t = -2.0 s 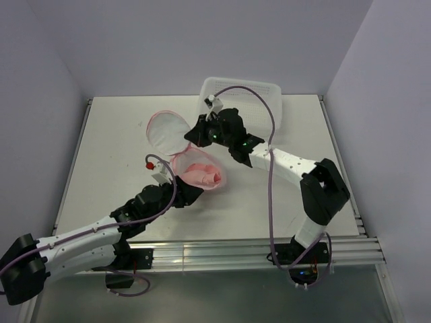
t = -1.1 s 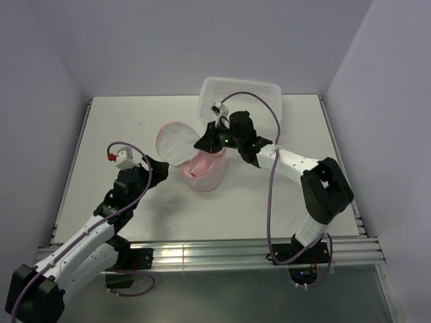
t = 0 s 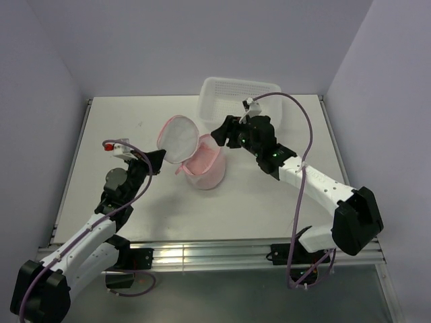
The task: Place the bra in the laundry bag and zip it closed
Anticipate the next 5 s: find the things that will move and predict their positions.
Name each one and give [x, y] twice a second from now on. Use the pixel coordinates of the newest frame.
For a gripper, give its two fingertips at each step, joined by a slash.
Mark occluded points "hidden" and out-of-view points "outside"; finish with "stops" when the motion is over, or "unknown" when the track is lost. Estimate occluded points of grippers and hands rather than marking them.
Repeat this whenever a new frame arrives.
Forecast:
white mesh laundry bag with pink zipper: [193, 153] [192, 155] [191, 158] [193, 162] [195, 167] [196, 166] [197, 167] [198, 168] [202, 169] stops
robot's left gripper: [164, 150]/[164, 150] [170, 154]/[170, 154] [165, 150]/[165, 150] [181, 158]/[185, 158] [184, 157]/[204, 158] [158, 145]/[171, 142] [174, 153]/[178, 152] [174, 164]/[174, 164] [181, 175]/[181, 175] [185, 174]/[185, 174] [185, 183]/[185, 183]
robot's right gripper: [212, 133]/[224, 133] [219, 152]/[226, 153] [212, 156]/[212, 156] [205, 157]/[205, 157] [206, 155]/[206, 155] [210, 154]/[210, 154] [208, 150]/[208, 150] [198, 128]/[212, 127] [210, 168]/[225, 168] [201, 188]/[214, 192] [202, 162]/[213, 164]

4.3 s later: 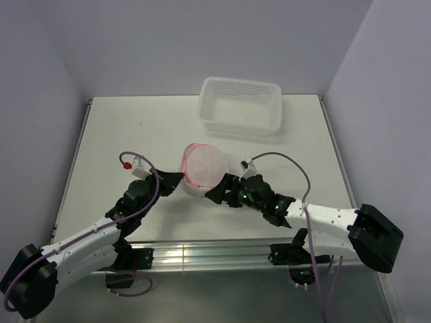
robot's left gripper: [182, 173]/[182, 173] [184, 180]/[184, 180] [186, 184]/[186, 184] [190, 186]/[190, 186] [181, 187]/[186, 183] [195, 174]/[198, 174] [201, 179]/[208, 182] [201, 179]/[207, 182] [201, 181]/[204, 182] [201, 179]/[201, 179] [194, 177]/[194, 177]
robot's right gripper: [206, 193]/[220, 196] [205, 171]/[211, 172] [206, 175]/[219, 178] [207, 182]/[216, 185] [207, 179]/[208, 179] stops

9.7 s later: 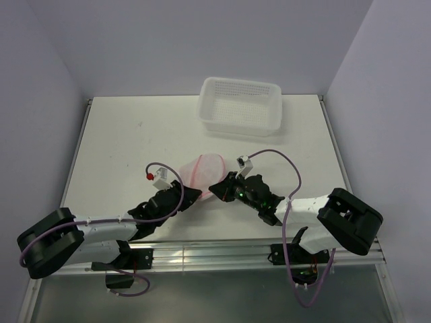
robot's left gripper: [197, 193]/[200, 191] [197, 193]/[201, 189] [196, 197]/[200, 192] [199, 196]/[201, 194] [198, 195]/[199, 194] [198, 195]/[198, 195] [197, 194]/[197, 194] [187, 184]/[187, 184] [191, 184]/[191, 184] [189, 178]/[189, 178] [179, 177]/[179, 177]
robot's right gripper: [210, 187]/[210, 187] [209, 188]/[209, 188] [209, 188]/[209, 188] [208, 189]/[208, 189] [208, 189]/[208, 189] [208, 189]/[208, 189] [211, 188]/[211, 188] [218, 177]/[218, 177] [212, 180]/[225, 181] [220, 173]/[235, 177] [219, 164]/[235, 166]

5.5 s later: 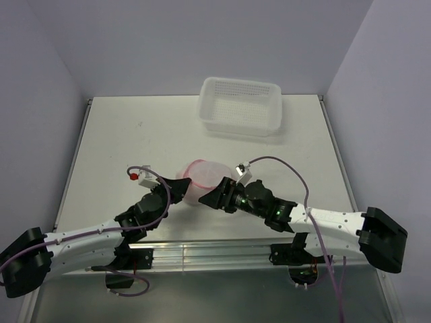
white mesh laundry bag with pink zipper: [205, 181] [203, 183] [202, 179] [202, 177] [200, 175] [198, 175] [193, 175] [194, 173] [196, 172] [193, 173] [191, 176]
robot's left gripper: [189, 178]/[189, 178] [190, 185]/[190, 185] [192, 188]/[192, 188] [187, 189]/[187, 189] [184, 193]/[184, 193] [192, 189]/[192, 189] [194, 188]/[194, 188] [195, 189]/[195, 189] [184, 189]/[184, 189] [181, 193]/[181, 193] [193, 187]/[193, 187]
robot's right gripper: [199, 199]/[210, 202] [196, 189]/[204, 192] [203, 186]/[205, 187] [217, 176]/[217, 176] [217, 164]/[227, 168] [206, 189]/[214, 190] [199, 191]/[205, 192] [198, 187]/[202, 188] [211, 178]/[211, 178] [214, 167]/[224, 171] [206, 185]/[213, 187]

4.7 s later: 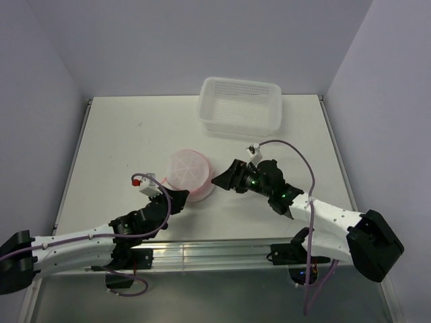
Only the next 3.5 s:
robot's left gripper: [187, 190]/[187, 190] [194, 187]/[194, 187] [193, 188]/[193, 188] [175, 190]/[175, 190] [172, 190]/[172, 190] [167, 178]/[167, 178] [151, 178]/[169, 171] [141, 166]/[162, 161]
robot's right gripper: [212, 180]/[222, 182] [201, 184]/[207, 186] [202, 182]/[202, 182] [213, 171]/[213, 171] [213, 171]/[213, 171] [209, 159]/[209, 159] [212, 174]/[224, 178] [236, 155]/[251, 156]

